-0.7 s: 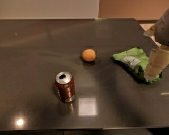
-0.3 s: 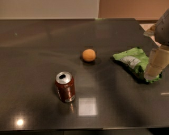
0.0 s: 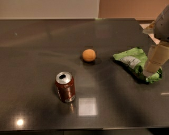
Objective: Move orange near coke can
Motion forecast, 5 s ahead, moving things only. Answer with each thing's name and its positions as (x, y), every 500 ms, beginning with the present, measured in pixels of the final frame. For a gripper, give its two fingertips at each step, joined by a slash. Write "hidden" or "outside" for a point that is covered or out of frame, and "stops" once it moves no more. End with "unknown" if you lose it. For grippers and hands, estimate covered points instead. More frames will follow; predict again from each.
robot gripper: (147, 74)/(144, 32) (138, 67)/(138, 28) (130, 62)/(131, 27) (122, 58)/(125, 27) (114, 58)/(117, 29) (106, 60)/(108, 33) (98, 62)/(100, 37) (93, 65)/(93, 41) (89, 66)/(89, 44) (86, 63)/(86, 49) (85, 62)/(85, 52)

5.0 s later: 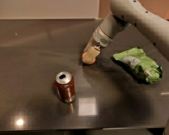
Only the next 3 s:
orange: (89, 58) (90, 61) (89, 66) (87, 73) (86, 79) (85, 81) (84, 84)
robot gripper: (85, 62)/(85, 52) (86, 64)/(85, 54) (86, 70)/(84, 59) (85, 78)/(82, 66) (84, 85)/(79, 72) (83, 88)/(79, 74) (83, 90)/(78, 76)

